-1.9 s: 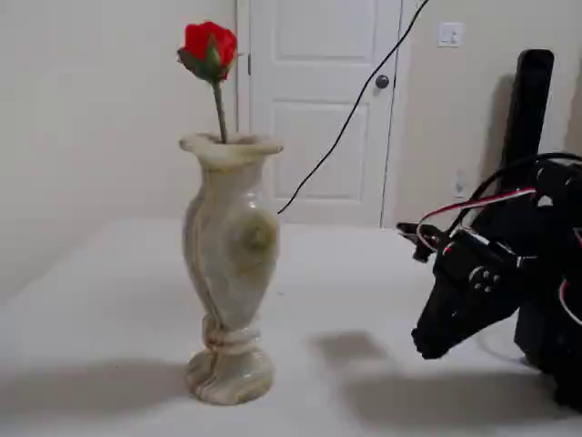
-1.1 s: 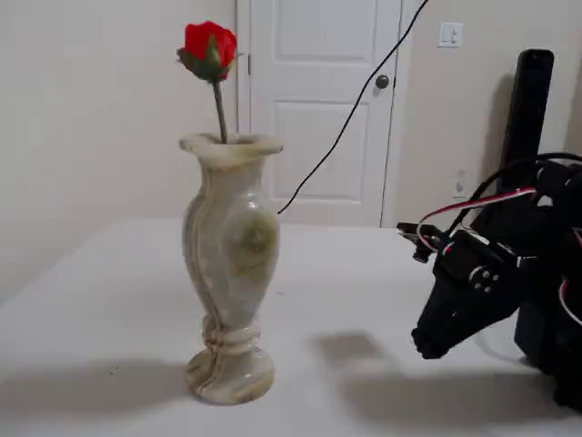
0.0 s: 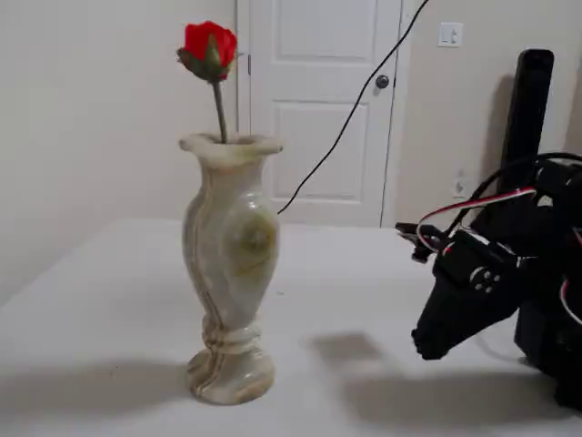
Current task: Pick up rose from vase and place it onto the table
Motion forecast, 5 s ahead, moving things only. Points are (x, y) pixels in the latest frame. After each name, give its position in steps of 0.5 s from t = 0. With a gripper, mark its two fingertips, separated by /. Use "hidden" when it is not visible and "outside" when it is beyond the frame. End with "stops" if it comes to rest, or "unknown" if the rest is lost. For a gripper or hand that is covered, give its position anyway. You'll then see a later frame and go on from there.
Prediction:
red rose with green stem: (220, 118) (220, 118) (220, 118) (220, 118) (229, 121) (243, 61) (317, 13) (378, 44) (375, 146) (352, 194) (330, 242)
gripper: (423, 356)/(423, 356) (435, 379)/(434, 379) (367, 248)/(368, 251) (282, 85)/(274, 78) (210, 112)/(196, 105) (203, 55)/(203, 55) outside outside (347, 134)/(347, 134) (327, 216)/(327, 216) (287, 253)/(287, 253)

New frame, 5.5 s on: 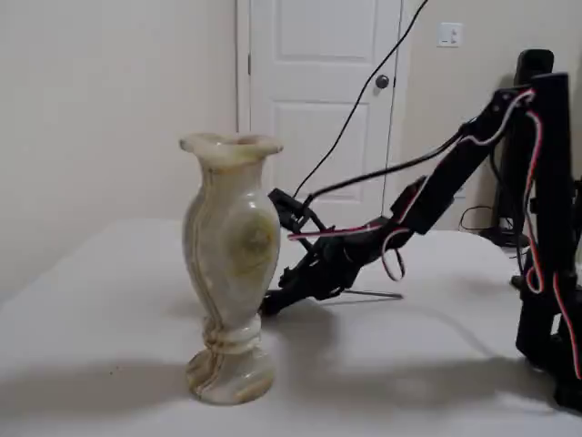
red rose with green stem: (307, 290) (296, 290) (286, 290) stops
gripper: (278, 286)/(265, 299) (269, 277)/(251, 296) (263, 264)/(247, 288) (265, 216)/(246, 235) (296, 158)/(280, 158) (356, 210)/(355, 209) (389, 299)/(389, 299) (398, 332)/(396, 330) stops

